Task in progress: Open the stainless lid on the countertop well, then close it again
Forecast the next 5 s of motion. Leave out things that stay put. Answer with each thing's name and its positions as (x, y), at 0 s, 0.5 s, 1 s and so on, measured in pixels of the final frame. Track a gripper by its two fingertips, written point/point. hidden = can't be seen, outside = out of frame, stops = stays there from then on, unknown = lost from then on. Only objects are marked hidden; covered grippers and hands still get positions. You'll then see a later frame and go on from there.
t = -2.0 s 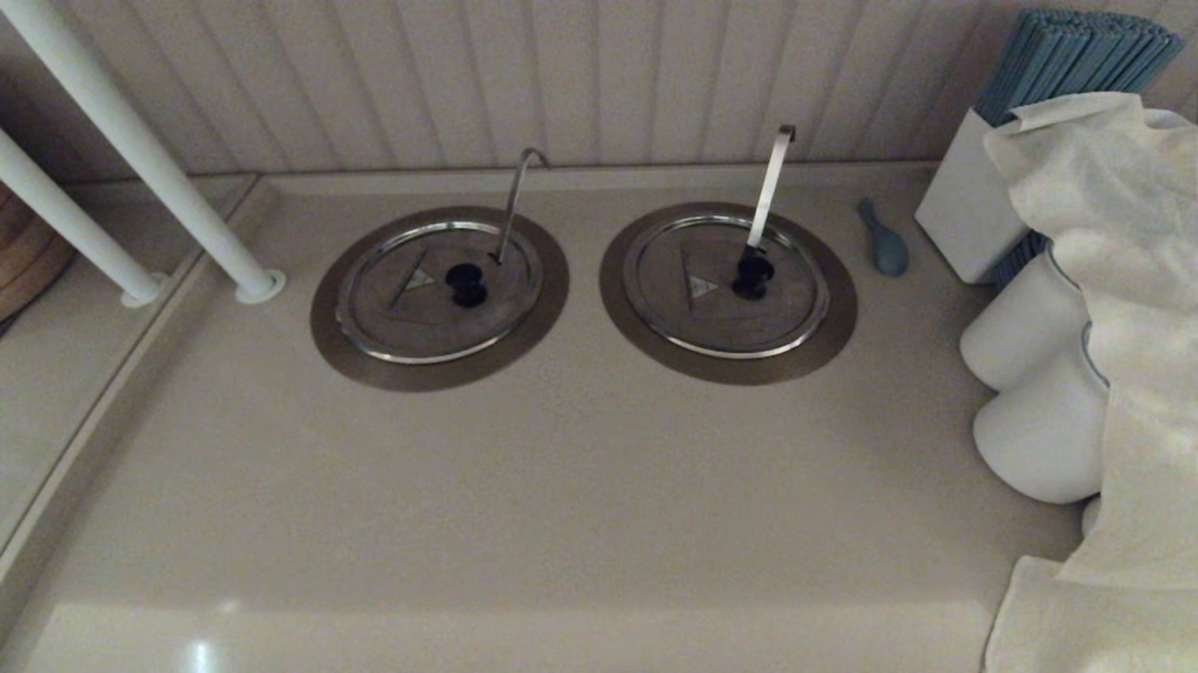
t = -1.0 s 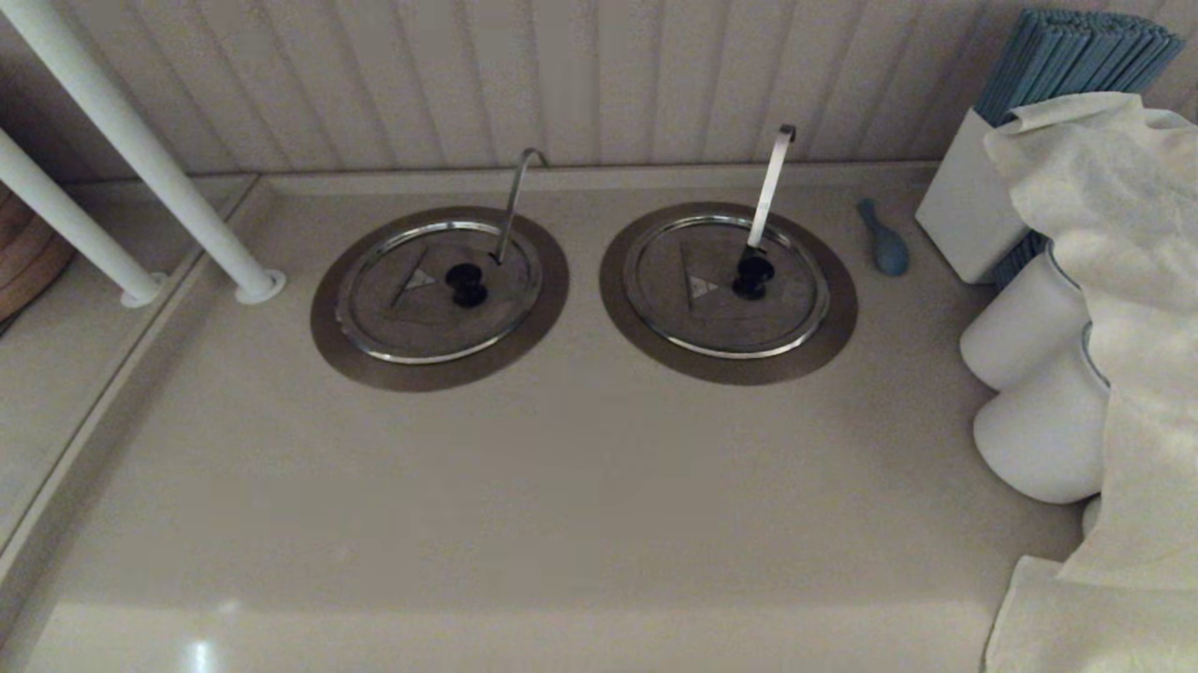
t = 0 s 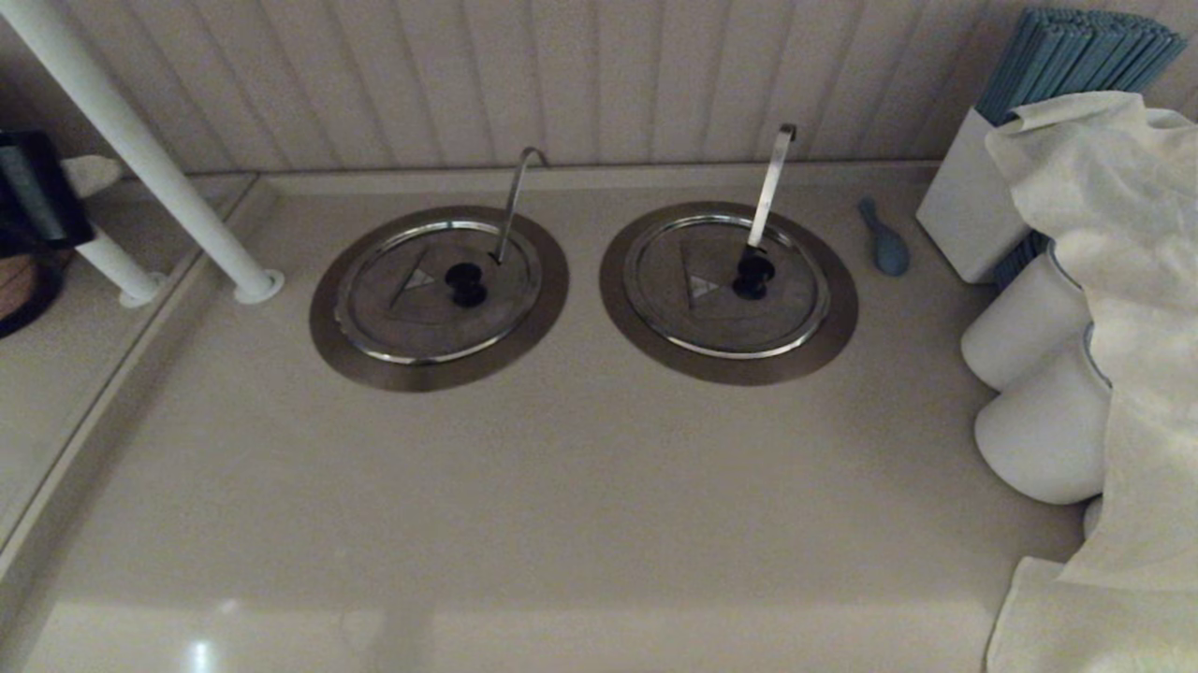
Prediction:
stainless hinged lid with black knob: (440, 290) (440, 290) (440, 290) (440, 290) (440, 290) (440, 290) (440, 290) (439, 290) (433, 289) (408, 286) (384, 282)
steel ladle with hooked handle: (507, 228) (507, 228) (507, 228) (507, 228) (507, 228) (507, 228) (507, 228) (506, 228) (499, 225) (469, 215) (438, 206)
robot's left gripper: (103, 177)/(108, 176) (371, 203)/(374, 203) (385, 303)/(388, 303) (386, 318)/(428, 310) (410, 308)/(474, 296) (443, 320)/(508, 310) (446, 313)/(510, 305) (418, 297)/(485, 287) (404, 290)/(475, 278) (382, 281)/(455, 266) (354, 269)/(433, 250)

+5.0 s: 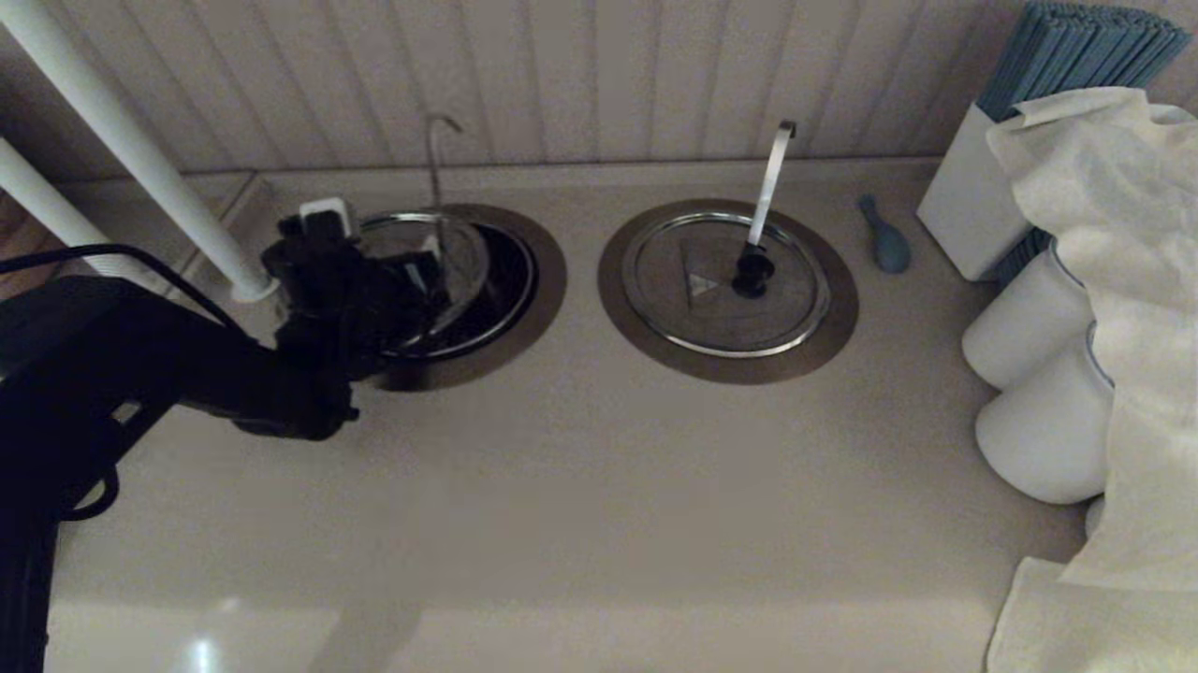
stainless hinged lid with black knob: (384, 282) (381, 280) (401, 280) (430, 285) (437, 287) stops
steel ladle with hooked handle: (438, 206) (423, 207) (438, 209) (468, 212) (479, 214) stops
robot's left gripper: (354, 269)/(433, 250) (352, 266)/(430, 246) (394, 280)/(471, 263) (428, 297)/(505, 282) (432, 296)/(510, 282) (411, 286)/(490, 270) (397, 283)/(476, 267) (386, 280)/(466, 263) (372, 270)/(454, 251) (386, 271)/(467, 252) (414, 289)/(493, 272)

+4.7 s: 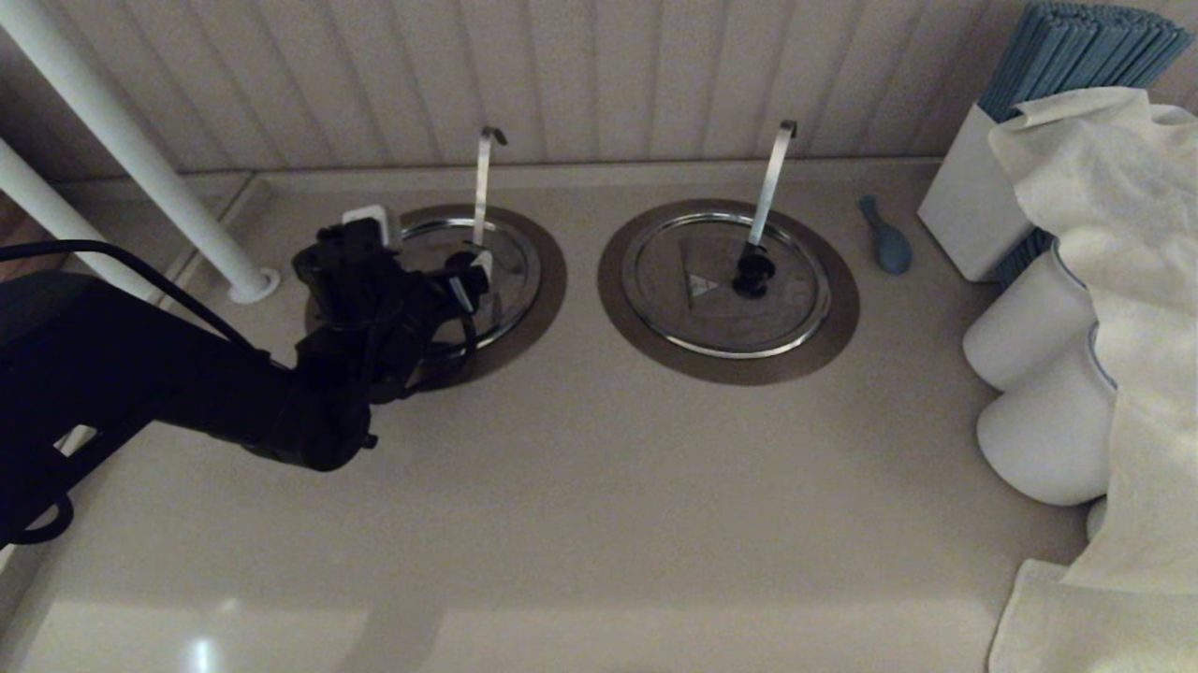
robot's left gripper: (402, 278)/(482, 259) (418, 298)/(497, 286) (400, 289)/(479, 274) (387, 280)/(468, 264) (365, 265)/(448, 247) (341, 252)/(426, 232) (317, 240)/(404, 217) (281, 235)/(370, 207) (218, 212)/(311, 178) (170, 181)/(267, 138) (304, 193)/(389, 135)

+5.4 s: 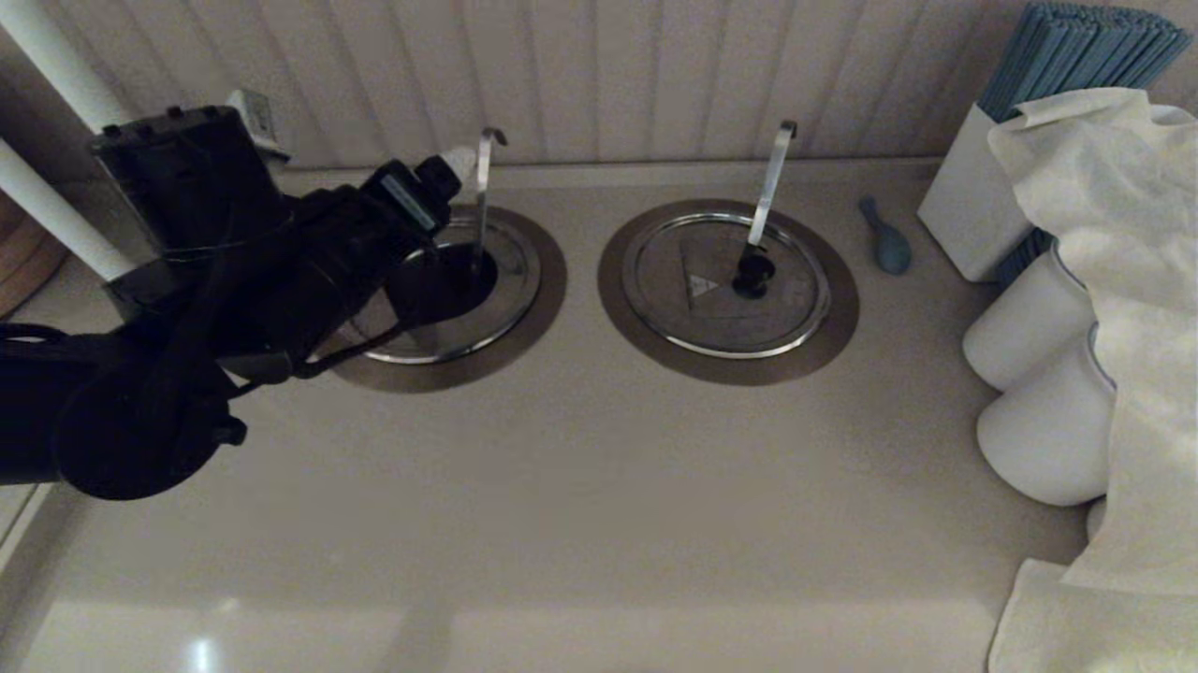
steel ladle with hooked handle: (481, 215) (481, 215) (481, 215) (481, 215) (481, 215) (481, 215) (481, 215) (481, 215) (479, 212) (477, 211) (448, 190)
robot's left gripper: (390, 222)/(467, 159) (416, 248)/(494, 202) (362, 223)/(442, 172) (378, 219)/(464, 183) (429, 166)/(521, 162) (463, 193)/(545, 189) (464, 209)/(540, 204) (459, 209)/(523, 204) (486, 204)/(492, 204) (483, 202)/(488, 201) (452, 175)/(456, 174)

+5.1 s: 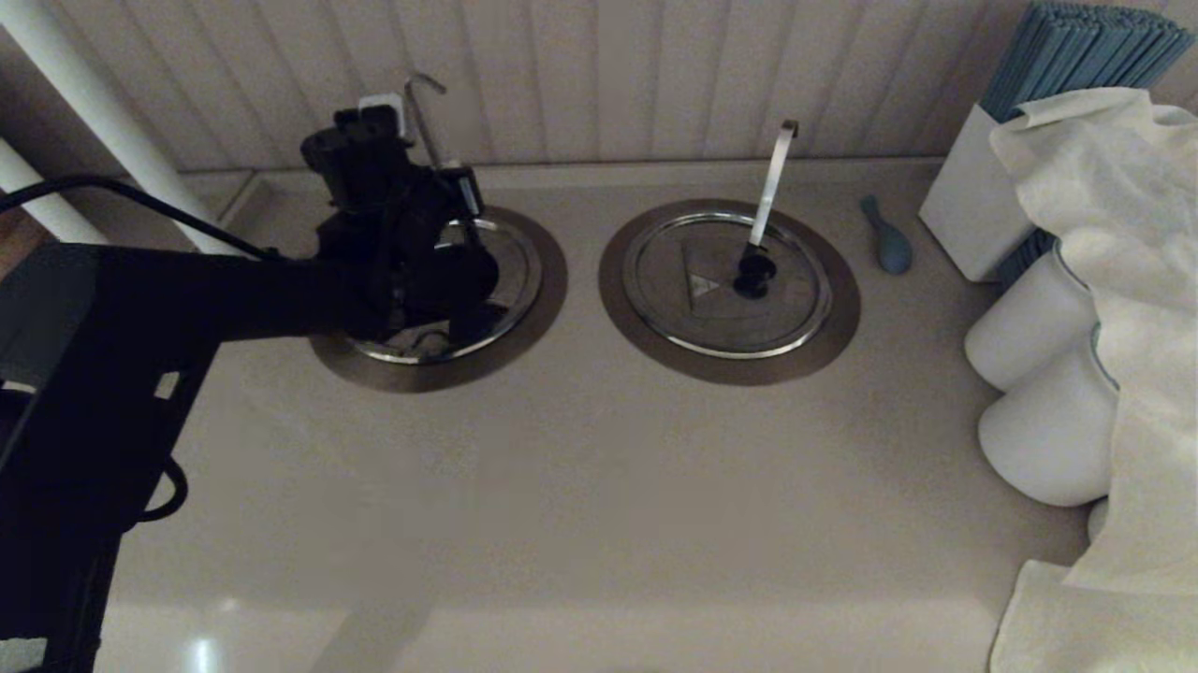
steel ladle with hooked handle: (444, 187) (432, 172) (421, 158) (409, 144) (389, 148) (388, 160) (404, 167) (406, 158) (379, 149) (389, 155) (436, 171)
robot's left gripper: (448, 168)/(452, 168) (419, 113)/(424, 112) (409, 102)/(414, 100) (384, 79)/(389, 78) (363, 80)/(369, 79) (362, 109)/(368, 108) (412, 154)/(417, 154) (424, 150)/(429, 150) (368, 123)/(373, 122) (371, 135)/(377, 134) (457, 177)/(462, 176)

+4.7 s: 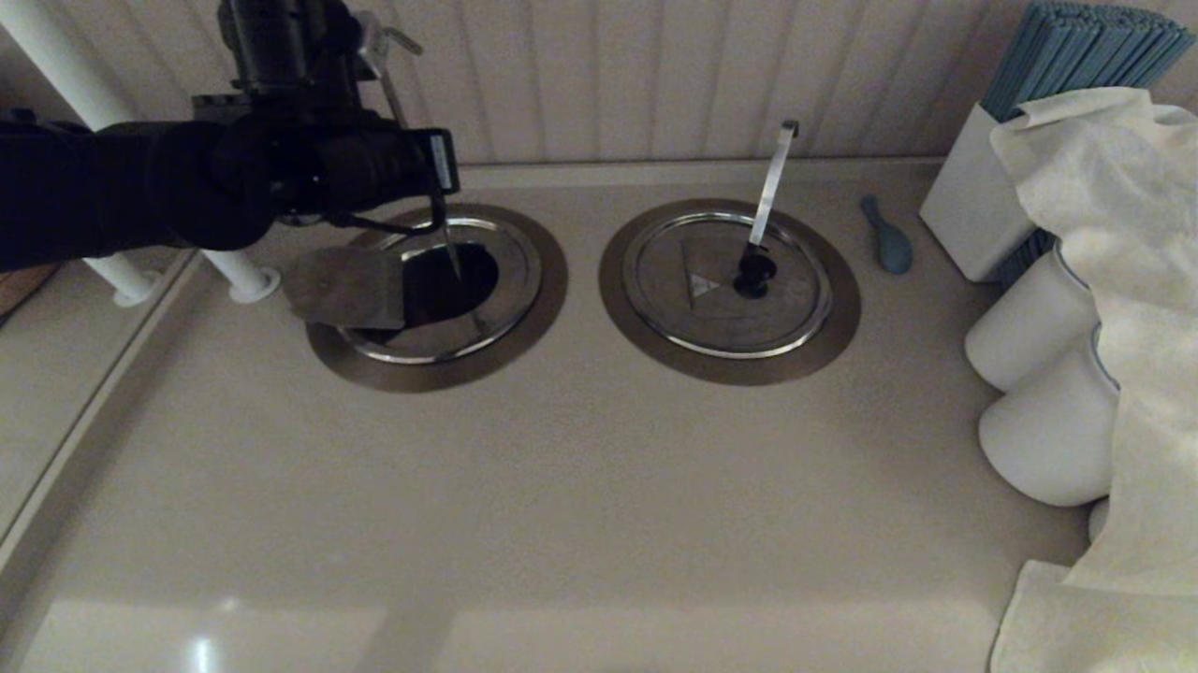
steel ladle with hooked handle: (417, 164) (452, 177) (403, 165) (394, 168) (419, 182) (410, 177) (402, 173) (399, 191) (448, 206) (466, 215) (479, 224)
robot's left gripper: (423, 159)/(429, 158) (462, 172)/(468, 172) (407, 147)/(413, 146) (387, 163)/(392, 163) (448, 185)/(453, 185) (462, 173)/(467, 172) (408, 160)/(413, 160) (400, 182)/(406, 182) (455, 207)/(461, 208) (475, 202)/(480, 202) (485, 218)/(490, 219)

